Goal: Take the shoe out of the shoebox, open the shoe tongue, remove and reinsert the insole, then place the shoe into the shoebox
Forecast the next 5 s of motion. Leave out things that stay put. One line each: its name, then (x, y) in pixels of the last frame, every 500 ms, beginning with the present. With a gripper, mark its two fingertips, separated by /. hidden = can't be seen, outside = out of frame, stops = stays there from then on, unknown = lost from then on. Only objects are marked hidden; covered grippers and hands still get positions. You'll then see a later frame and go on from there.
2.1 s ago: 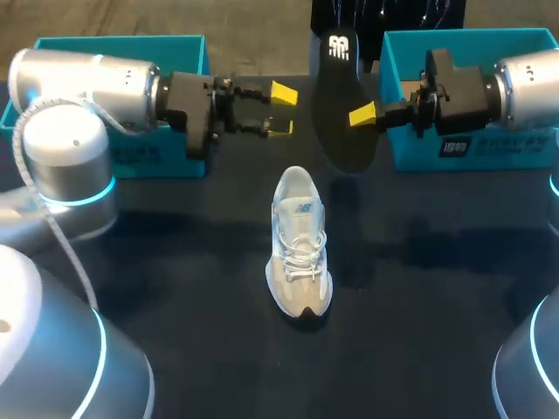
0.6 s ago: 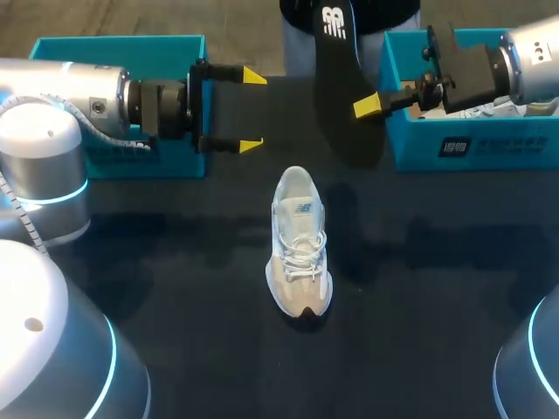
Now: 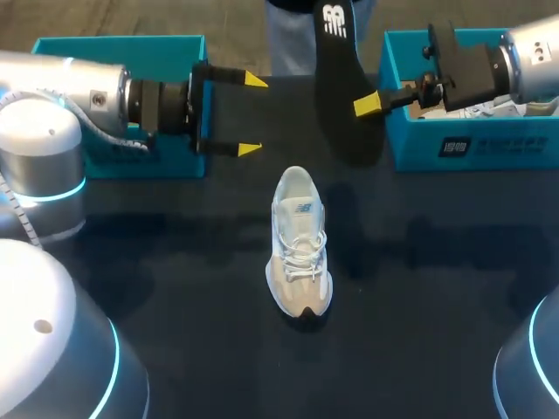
black insole: (347, 83) (340, 72) (330, 77) (328, 76) (328, 83) (317, 82) (312, 82) (306, 85) (300, 104) (297, 122) (299, 138)
robot's left gripper: (266, 89)/(261, 142) (255, 96)/(242, 146) (254, 124)/(238, 168) (243, 147)/(228, 190) (242, 156)/(227, 195) (252, 161)/(238, 198) (258, 160)/(244, 197) stops
robot's right gripper: (355, 111)/(356, 111) (348, 101)/(349, 100) (336, 106)/(337, 106) (338, 107)/(338, 107) (337, 114)/(337, 113) (325, 115)/(325, 114) (321, 114)/(321, 113) (313, 119)/(313, 119) (306, 140)/(306, 140) (301, 156)/(301, 156) (304, 169)/(304, 169)

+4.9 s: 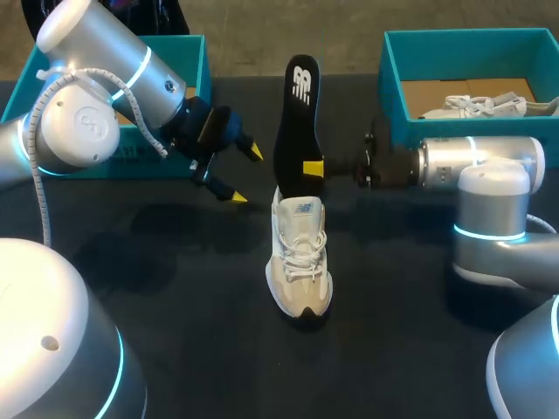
black insole: (299, 135) (299, 145) (297, 155) (296, 164) (295, 170) (294, 173) (293, 171) (293, 172) (294, 173) (294, 178) (295, 183)
robot's right gripper: (304, 168)/(304, 167) (305, 175)/(305, 175) (302, 186)/(302, 186) (300, 198)/(300, 197) (299, 203)/(299, 202) (300, 206)/(300, 206) (297, 203)/(298, 200) (295, 195)/(296, 192) (290, 190)/(291, 186) (288, 193)/(288, 192) (288, 206)/(288, 205)

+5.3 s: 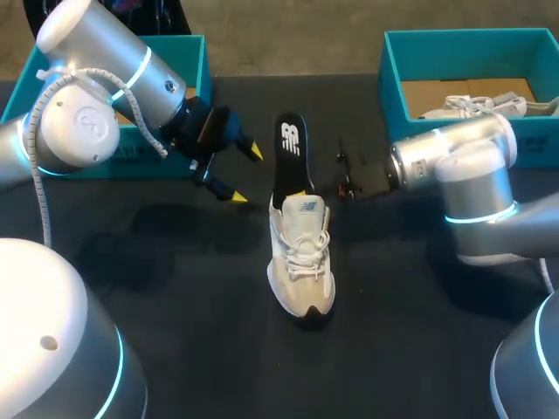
black insole: (295, 186) (296, 191) (297, 196) (297, 204) (297, 207) (297, 216) (298, 222) (299, 227) (300, 235) stops
robot's right gripper: (288, 203)/(288, 202) (288, 192)/(288, 191) (291, 201)/(291, 201) (291, 211)/(291, 211) (293, 196)/(294, 194) (295, 206)/(295, 205) (292, 209)/(292, 208) (292, 199)/(292, 199) (292, 217)/(292, 217) (294, 205)/(294, 204) (293, 202)/(294, 202)

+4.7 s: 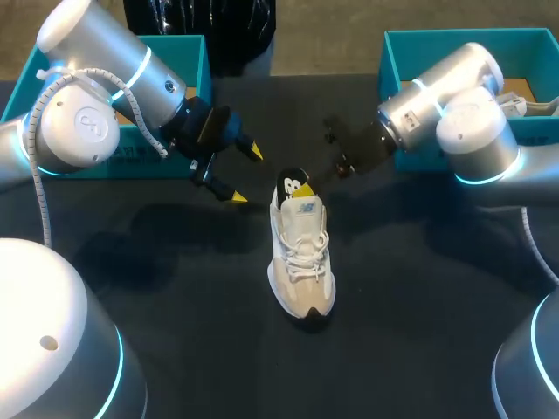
robot's left gripper: (257, 162)/(244, 200) (257, 162)/(244, 200) (257, 162)/(244, 200) (257, 162)/(244, 200) (257, 162)/(244, 200) (257, 162)/(244, 200) (257, 162)/(244, 200) (248, 152)/(234, 190) (193, 127)/(178, 164) (144, 105)/(132, 144) (130, 99)/(119, 138)
robot's right gripper: (295, 199)/(295, 198) (293, 209)/(293, 209) (290, 211)/(291, 210) (288, 201)/(289, 199) (287, 185)/(289, 181) (290, 162)/(291, 159) (308, 160)/(308, 160) (315, 169)/(315, 169) (317, 167)/(317, 167) (319, 171)/(319, 171) (297, 174)/(297, 174)

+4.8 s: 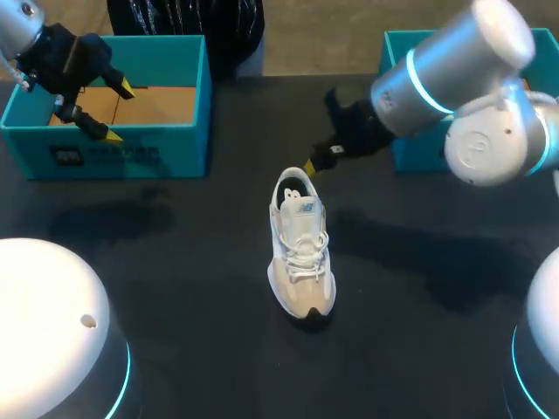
robot's right gripper: (308, 172)/(308, 172) (283, 178)/(283, 178) (285, 181)/(285, 181) (290, 196)/(290, 196) (297, 213)/(297, 213) (296, 225)/(296, 225) (295, 229)/(295, 229) (296, 211)/(296, 211) (296, 210)/(296, 210) (296, 199)/(296, 199) (297, 215)/(297, 215)

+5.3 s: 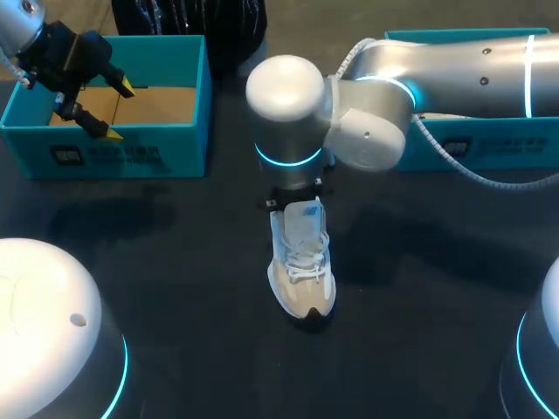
robot's right gripper: (296, 221)/(296, 221) (291, 206)/(291, 206) (297, 213)/(297, 213) (290, 220)/(308, 218) (276, 219)/(320, 213) (276, 216)/(321, 209) (267, 211)/(314, 204) (290, 216)/(306, 214) (302, 218)/(311, 217) (299, 215)/(312, 213) (294, 215)/(311, 209)

